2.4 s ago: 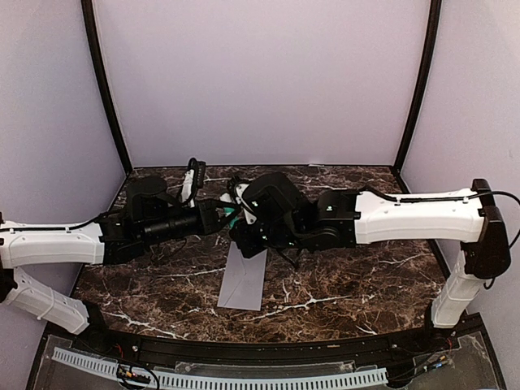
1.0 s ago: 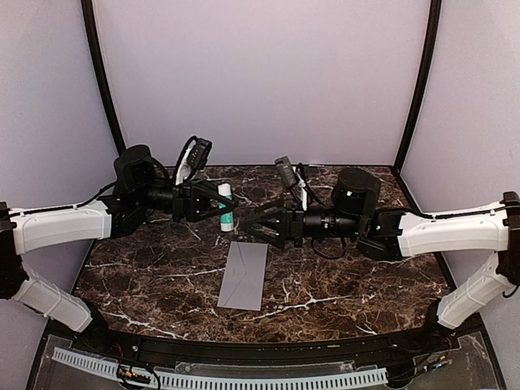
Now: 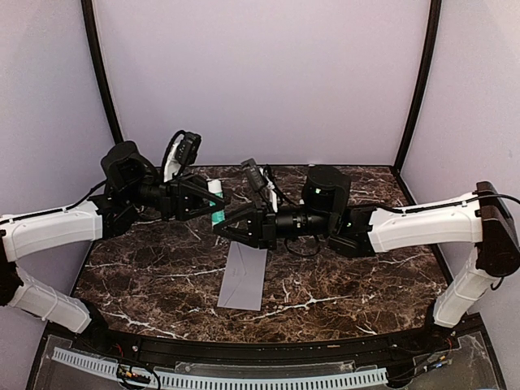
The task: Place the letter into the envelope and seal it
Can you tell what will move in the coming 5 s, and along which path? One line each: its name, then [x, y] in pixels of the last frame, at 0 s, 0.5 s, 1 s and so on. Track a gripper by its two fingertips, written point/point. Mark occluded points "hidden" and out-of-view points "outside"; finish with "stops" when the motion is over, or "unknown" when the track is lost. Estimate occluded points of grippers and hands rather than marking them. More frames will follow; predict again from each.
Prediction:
green and white glue stick: [217, 204] [218, 198] [218, 193] [216, 197] [215, 195] [215, 200] [217, 210] [218, 213] [219, 215] [219, 215] [222, 210]
robot's left gripper: [229, 200]/[224, 203] [228, 193]/[227, 196] [225, 186]/[227, 188] [222, 193]/[226, 193] [220, 186]/[223, 187] [225, 192]/[223, 196] [229, 206]/[225, 211] [230, 207]/[225, 212] [230, 208]/[226, 212] [230, 209]/[227, 213] [232, 199]/[232, 202]
robot's right gripper: [214, 230]/[215, 227] [216, 218]/[219, 216] [215, 209]/[222, 207] [216, 212]/[223, 210] [225, 217]/[244, 205] [244, 220]/[251, 209] [223, 233]/[224, 219] [218, 235]/[218, 227] [217, 239]/[216, 232] [216, 238]/[216, 234] [220, 223]/[223, 220]

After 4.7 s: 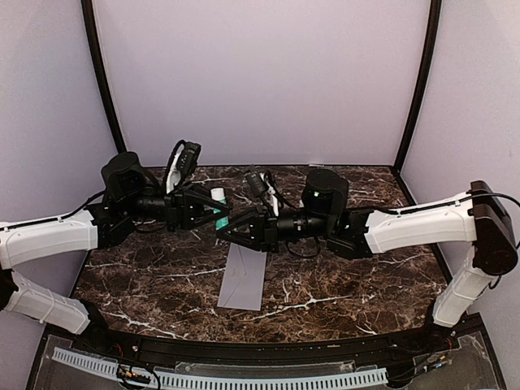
green and white glue stick: [221, 213] [222, 208] [224, 205] [218, 199] [212, 200] [211, 202] [212, 203] [213, 204] [216, 203] [217, 195] [214, 192]
robot's left gripper: [232, 206]/[229, 210] [228, 191]/[231, 193] [229, 199]/[233, 200] [224, 189]/[225, 191] [222, 193]/[218, 197] [223, 196]/[219, 200] [225, 199]/[220, 203] [226, 200]/[221, 204] [228, 198]/[225, 201] [224, 190]/[227, 191] [227, 196]/[229, 197]
robot's right gripper: [218, 234]/[218, 230] [217, 213]/[222, 211] [219, 220]/[227, 217] [250, 212]/[262, 204] [239, 220]/[241, 208] [213, 230]/[214, 221] [210, 232]/[211, 224] [210, 228]/[210, 225] [212, 225]/[214, 221] [212, 213]/[218, 210] [216, 219]/[223, 216]

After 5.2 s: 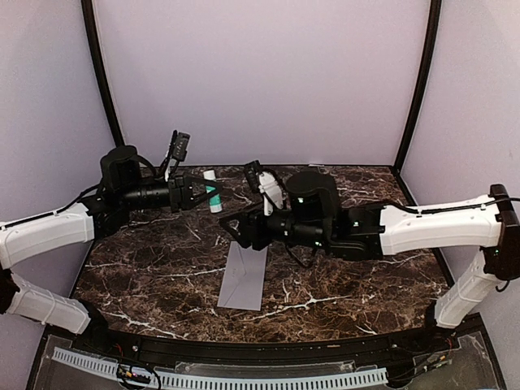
green and white glue stick: [213, 191] [206, 189] [210, 199] [210, 200] [212, 199] [214, 196] [215, 193] [215, 195] [217, 198] stops
robot's left gripper: [220, 186]/[221, 187] [216, 182]/[213, 186] [221, 193]/[217, 197] [222, 193]/[217, 198] [222, 194]/[218, 198] [225, 190]/[224, 193] [223, 188]/[226, 189] [221, 189]/[223, 190] [224, 186]/[224, 188] [230, 196]/[227, 199] [230, 196]/[228, 199]
robot's right gripper: [222, 220]/[239, 212] [236, 216]/[244, 205] [213, 222]/[216, 212] [212, 223]/[214, 216] [211, 221]/[212, 218] [214, 213]/[218, 210] [213, 209]/[220, 206] [213, 221]/[236, 211] [231, 216]/[240, 209] [218, 222]/[221, 214] [216, 219]/[217, 216]

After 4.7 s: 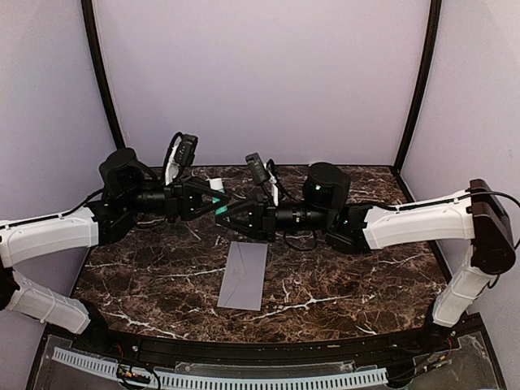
green and white glue stick: [219, 201] [218, 196] [219, 200] [220, 202] [232, 219] [235, 219] [238, 215] [241, 211] [244, 209] [244, 209] [228, 195]
robot's left gripper: [230, 196]/[228, 200] [227, 191]/[227, 194] [226, 194]/[228, 195] [228, 197]/[230, 200] [243, 215]/[244, 219] [244, 215]/[245, 219] [243, 213]/[245, 222] [244, 216]/[246, 223] [245, 217]/[246, 222] [246, 218]/[247, 222] [222, 199]/[224, 201]
robot's right gripper: [217, 219]/[218, 216] [212, 212]/[216, 210] [207, 216]/[222, 209] [235, 204]/[254, 191] [233, 197]/[249, 192] [224, 201]/[232, 197] [228, 198]/[232, 197] [240, 181]/[244, 180] [242, 186]/[246, 186] [242, 186]/[255, 185] [275, 171]/[297, 171]

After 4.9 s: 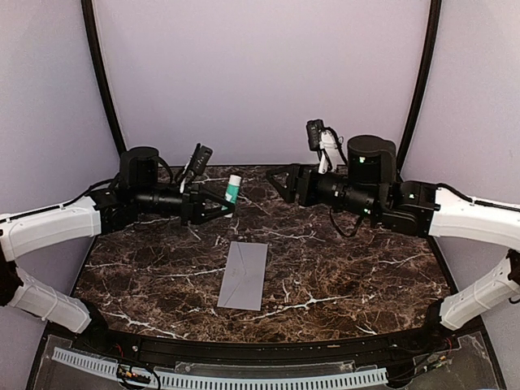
green and white glue stick: [232, 196] [202, 187] [186, 182] [185, 183] [185, 184] [185, 184] [185, 184] [186, 184] [215, 201] [241, 218] [248, 227]
small white glue cap: hidden [303, 204] [303, 204] hidden hidden hidden hidden [305, 190] [305, 192] [299, 200] [280, 210]
robot's left gripper: [232, 205]/[233, 208] [194, 191]/[197, 193] [185, 189]/[189, 190] [185, 191]/[188, 193] [186, 192]/[189, 194] [185, 192]/[188, 194] [185, 192]/[188, 194] [186, 193]/[189, 195] [233, 204]/[234, 209] [242, 228]/[243, 233] [246, 236]/[246, 242]
robot's right gripper: [268, 173]/[290, 172] [291, 184]/[313, 184] [302, 193]/[318, 192] [298, 200]/[310, 199] [299, 200]/[309, 199] [300, 202]/[307, 201] [301, 201]/[306, 200] [302, 190]/[308, 190] [306, 184]/[309, 184] [298, 197]/[299, 197] [279, 208]/[279, 207]

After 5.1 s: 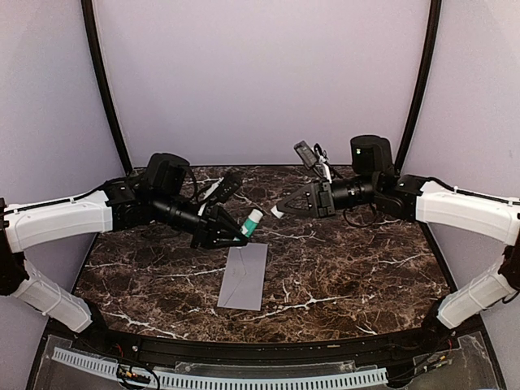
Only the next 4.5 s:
green and white glue stick: [249, 228] [249, 231] [249, 231] [250, 232] [250, 232] [251, 233] [251, 235] [253, 238] [252, 244] [250, 251]
small white glue cap: [277, 211] [271, 213] [267, 214] [265, 214] [265, 214] [264, 216] [263, 219] [263, 222] [262, 230] [258, 237]
robot's left gripper: [246, 236]/[247, 242] [248, 238]/[248, 244] [248, 239]/[248, 245] [248, 240]/[248, 246] [248, 241]/[248, 247] [249, 242]/[249, 248] [249, 243]/[249, 249] [250, 246]/[250, 251] [250, 251]/[250, 256] [248, 257]/[248, 261]
robot's right gripper: [278, 208]/[278, 207] [271, 210]/[272, 210] [267, 211]/[268, 211] [266, 209]/[266, 208] [265, 211]/[265, 210] [265, 213]/[266, 212] [264, 215]/[264, 214] [264, 218]/[264, 217] [260, 226]/[262, 224] [256, 235]/[258, 233]

